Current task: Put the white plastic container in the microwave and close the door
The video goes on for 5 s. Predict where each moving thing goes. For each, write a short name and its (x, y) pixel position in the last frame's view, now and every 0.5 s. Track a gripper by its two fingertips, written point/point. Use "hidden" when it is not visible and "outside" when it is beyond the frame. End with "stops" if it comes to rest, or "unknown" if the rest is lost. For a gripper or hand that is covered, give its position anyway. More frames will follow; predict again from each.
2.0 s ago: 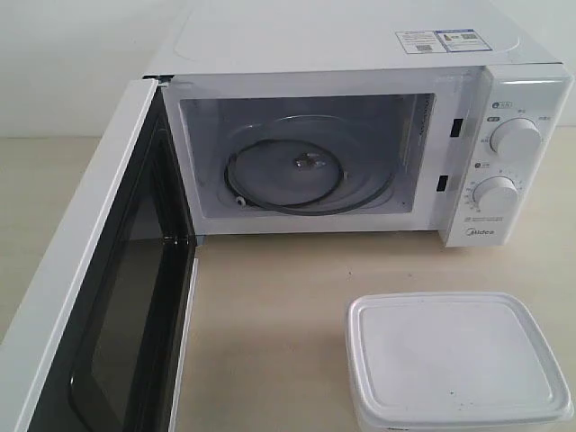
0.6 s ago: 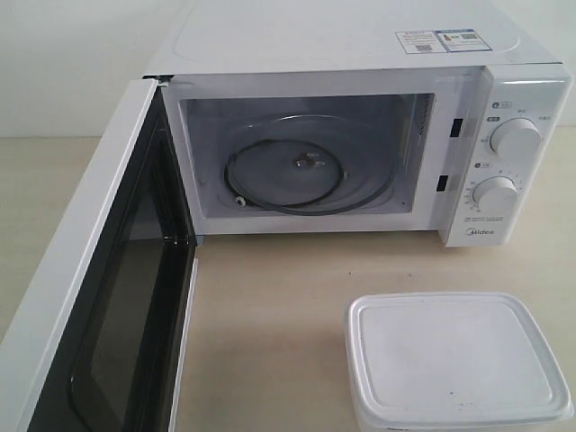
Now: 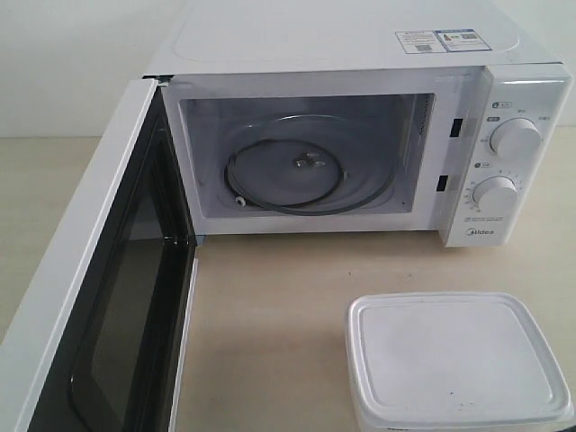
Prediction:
white plastic container: (456, 366) (454, 364) (451, 361) (443, 350) (432, 332) (417, 320) (404, 316) stops
robot's right gripper: outside outside outside (532, 382)/(533, 382) (526, 337)/(526, 337) (510, 299)/(511, 299) (473, 323)/(473, 323) (461, 341)/(461, 341) (442, 333)/(459, 344) (455, 306)/(491, 332) (453, 294)/(490, 320)

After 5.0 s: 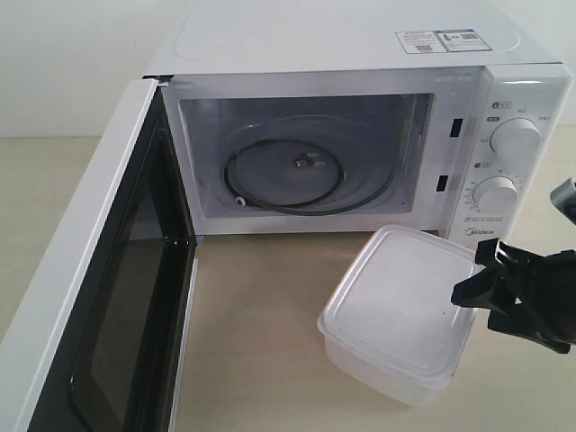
white plastic container: (402, 314) (402, 314) (400, 313) (388, 316) (376, 309) (348, 295) (360, 305) (348, 309) (349, 288) (320, 266) (299, 224)
robot's right gripper: (453, 294)/(490, 320) (445, 303)/(480, 330) (447, 310)/(465, 325) (448, 309)/(456, 315) (430, 302)/(437, 306) (425, 284)/(432, 289) (436, 296)/(443, 300) (411, 304)/(419, 310) (416, 299)/(422, 306) (363, 279)/(369, 286) (336, 237)/(340, 245)

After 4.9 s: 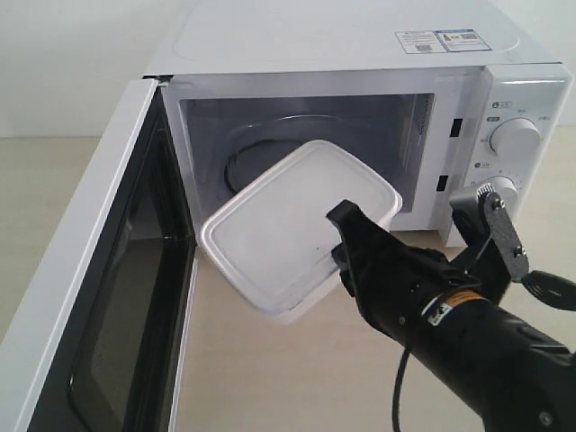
white plastic container: (300, 230) (297, 198) (296, 184) (296, 157) (291, 153) (294, 150) (299, 151) stops
robot's right gripper: (340, 248)/(345, 255) (329, 217)/(333, 224) (320, 203)/(323, 210) (318, 174)/(321, 181) (311, 166)/(313, 173) (314, 164)/(317, 171) (309, 149)/(319, 178) (277, 163)/(298, 187) (292, 195)/(293, 195) (277, 183)/(278, 183) (285, 177)/(285, 177)

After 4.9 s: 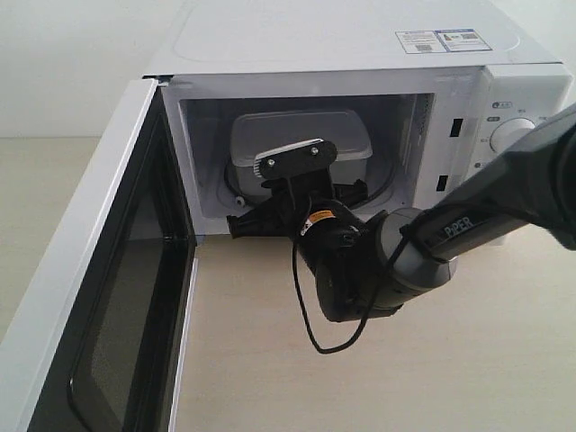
robot's right gripper: (277, 180)/(277, 180) (291, 181)/(291, 181) (305, 192)/(305, 192) (291, 286)/(291, 286) (303, 323)/(303, 322) (288, 289)/(288, 289) (332, 277)/(333, 277) (361, 230)/(362, 229) (363, 228)/(363, 228) outside outside

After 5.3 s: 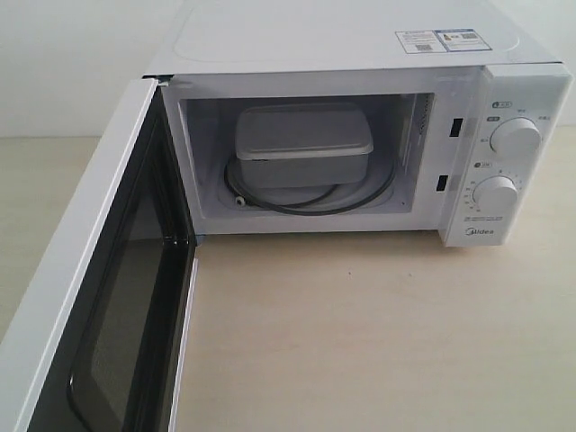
white microwave door: (106, 288) (106, 288) (106, 288) (106, 288) (106, 288) (106, 288) (106, 288) (106, 288) (106, 288) (179, 258) (301, 209)
robot's left gripper: outside outside outside outside outside outside outside outside outside (100, 270)/(101, 273) (272, 159)/(274, 161)

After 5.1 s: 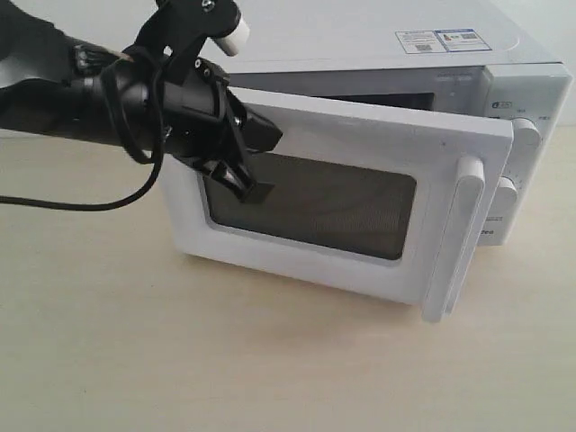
white microwave door: (326, 199) (324, 173) (325, 175) (325, 175) (325, 175) (325, 175) (325, 175) (325, 175) (325, 175) (324, 173) (322, 171)
robot's left gripper: (282, 137)/(284, 139) (291, 133)/(293, 135) (283, 142)/(285, 145) (251, 165)/(253, 168) (243, 180)/(245, 183) (242, 176)/(244, 179) (241, 168)/(244, 171) (246, 184)/(248, 187) (250, 184)/(253, 187) (250, 177)/(252, 180) (249, 173)/(251, 176)
robot's right gripper: outside outside outside outside outside outside outside (391, 133)/(391, 133) (340, 122)/(340, 122) (347, 120)/(347, 120) (344, 126)/(344, 126)

